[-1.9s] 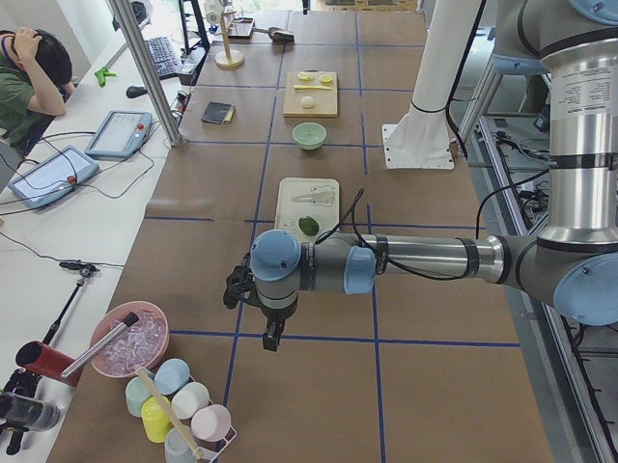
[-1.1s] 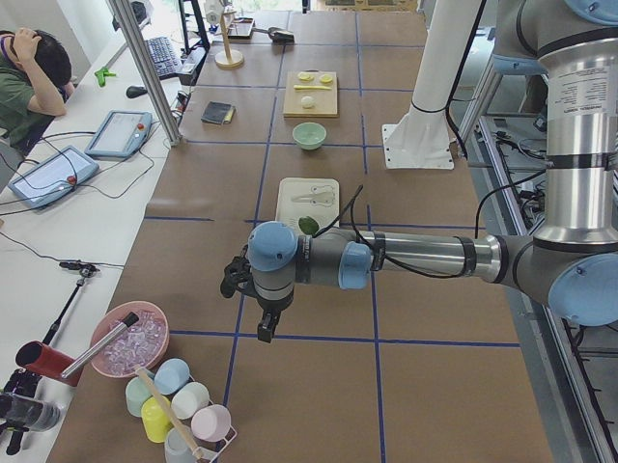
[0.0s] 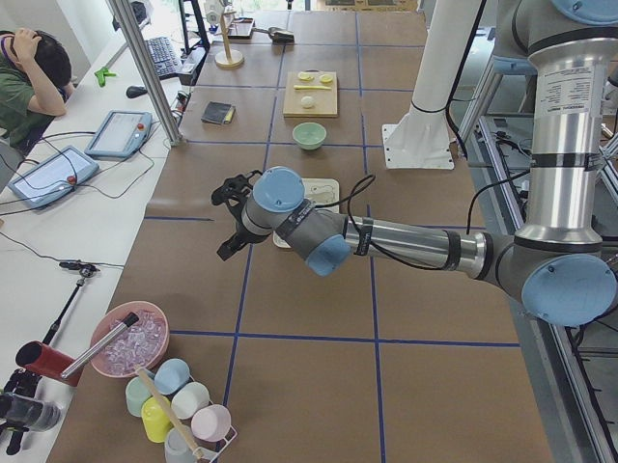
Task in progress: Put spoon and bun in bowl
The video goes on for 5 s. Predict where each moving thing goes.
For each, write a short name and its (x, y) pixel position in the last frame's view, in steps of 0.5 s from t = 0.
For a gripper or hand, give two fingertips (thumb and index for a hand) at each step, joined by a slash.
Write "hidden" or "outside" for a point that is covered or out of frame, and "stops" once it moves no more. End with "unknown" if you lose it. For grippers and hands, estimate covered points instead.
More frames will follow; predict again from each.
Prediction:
white spoon: (309, 197) (309, 197) (309, 197) (309, 197) (309, 197) (309, 197) (309, 197) (309, 195) (307, 175) (306, 159) (306, 153)
human hand on the left: (38, 41)/(34, 31) (38, 41)/(33, 31) (38, 41)/(33, 31) (41, 41)/(36, 31) (56, 46)/(51, 35) (77, 60)/(79, 58) (93, 71)/(100, 76) stops
human hand on the right: (67, 94)/(71, 93) (67, 94)/(71, 93) (67, 94)/(71, 93) (66, 92)/(70, 93) (66, 87)/(72, 92) (83, 76)/(89, 80) (96, 68)/(102, 72) stops
robot's left gripper: (227, 255)/(255, 234) (243, 219)/(266, 198) (273, 192)/(288, 170) (284, 192)/(291, 172) (297, 196)/(299, 181) (305, 201)/(305, 186) (306, 205)/(306, 191) (306, 200)/(306, 195) (306, 186)/(306, 185) (299, 161)/(299, 160) (298, 142)/(297, 140)

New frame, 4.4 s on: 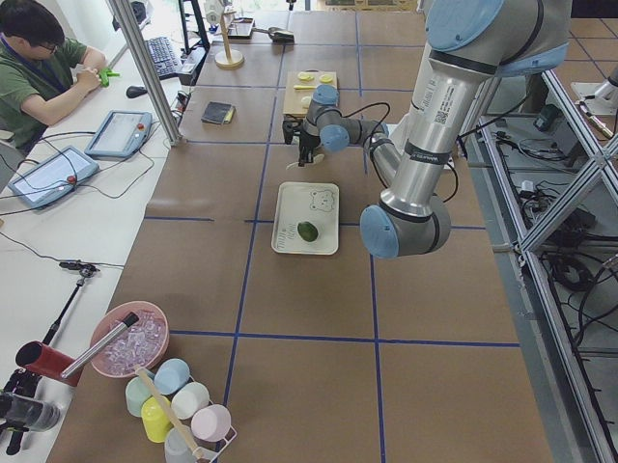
white spoon: (306, 161) (306, 154) (305, 148) (305, 141) stops
human hand on the left: (95, 72)/(101, 78) (95, 72)/(101, 78) (95, 72)/(101, 78) (95, 71)/(101, 77) (106, 74)/(115, 79) (104, 73)/(111, 78) (100, 72)/(106, 76) stops
robot's left gripper: (302, 167)/(302, 166) (297, 145)/(297, 144) (300, 136)/(300, 135) (303, 140)/(300, 129) (288, 136)/(293, 118) (240, 171)/(258, 156) (230, 254)/(253, 234) (268, 325)/(284, 295) (276, 333)/(290, 301) stops
robot's right gripper: (291, 12)/(288, 4) (291, 12)/(289, 5) (292, 12)/(289, 5) (292, 12)/(289, 5) (291, 16)/(287, 9) (288, 26)/(284, 20) (288, 47)/(284, 39) (296, 62)/(293, 52) (304, 90)/(301, 79) (303, 104)/(300, 94) (309, 109)/(307, 101)

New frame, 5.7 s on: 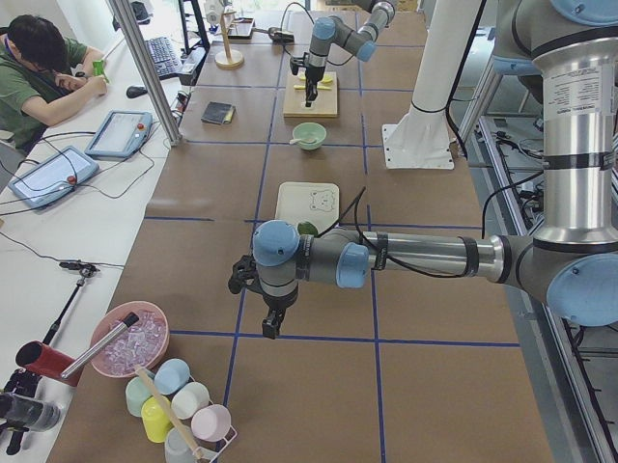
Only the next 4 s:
white bun: (308, 101) (309, 114) (309, 127) (310, 136) stops
robot's left gripper: (276, 332)/(289, 300) (275, 331)/(289, 300) (275, 331)/(289, 299) (276, 332)/(290, 301) (286, 330)/(296, 297) (289, 326)/(298, 292) stops
robot's right gripper: (308, 108)/(307, 106) (305, 121)/(305, 118) (308, 119)/(307, 107) (286, 75)/(283, 62) (277, 22)/(272, 11) (298, 10)/(296, 1) (308, 13)/(306, 4) stops

